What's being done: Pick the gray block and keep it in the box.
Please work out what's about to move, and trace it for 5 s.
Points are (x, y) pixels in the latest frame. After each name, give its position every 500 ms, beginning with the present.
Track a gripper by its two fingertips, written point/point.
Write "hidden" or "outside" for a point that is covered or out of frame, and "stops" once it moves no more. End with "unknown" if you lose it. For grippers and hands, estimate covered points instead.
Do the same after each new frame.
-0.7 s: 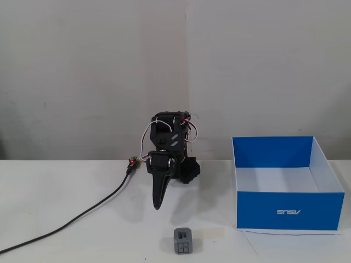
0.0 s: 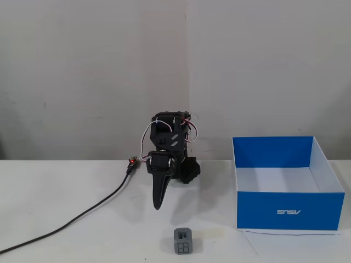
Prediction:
gray block: (183, 241) (183, 241) (183, 241) (183, 241) (183, 241) (183, 241) (184, 243) (200, 226) (225, 194) (249, 163) (267, 155)
gripper: (160, 210)/(160, 210) (160, 211)/(160, 211) (168, 200)/(168, 200) (177, 208)/(176, 208) (182, 220)/(178, 229) (190, 233)/(188, 245) (189, 239)/(187, 248) (190, 240)/(188, 246) (208, 212)/(208, 216) (249, 165)/(256, 164) (263, 155)/(273, 153)

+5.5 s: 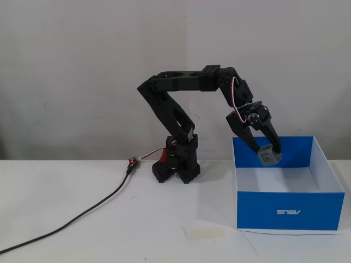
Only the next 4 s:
gray block: (269, 155) (263, 167) (257, 178) (253, 185) stops
gripper: (264, 155)/(275, 154) (266, 154)/(284, 151) (243, 162)/(244, 162) (191, 174)/(191, 174) (157, 200)/(157, 200) (158, 209)/(158, 209) stops

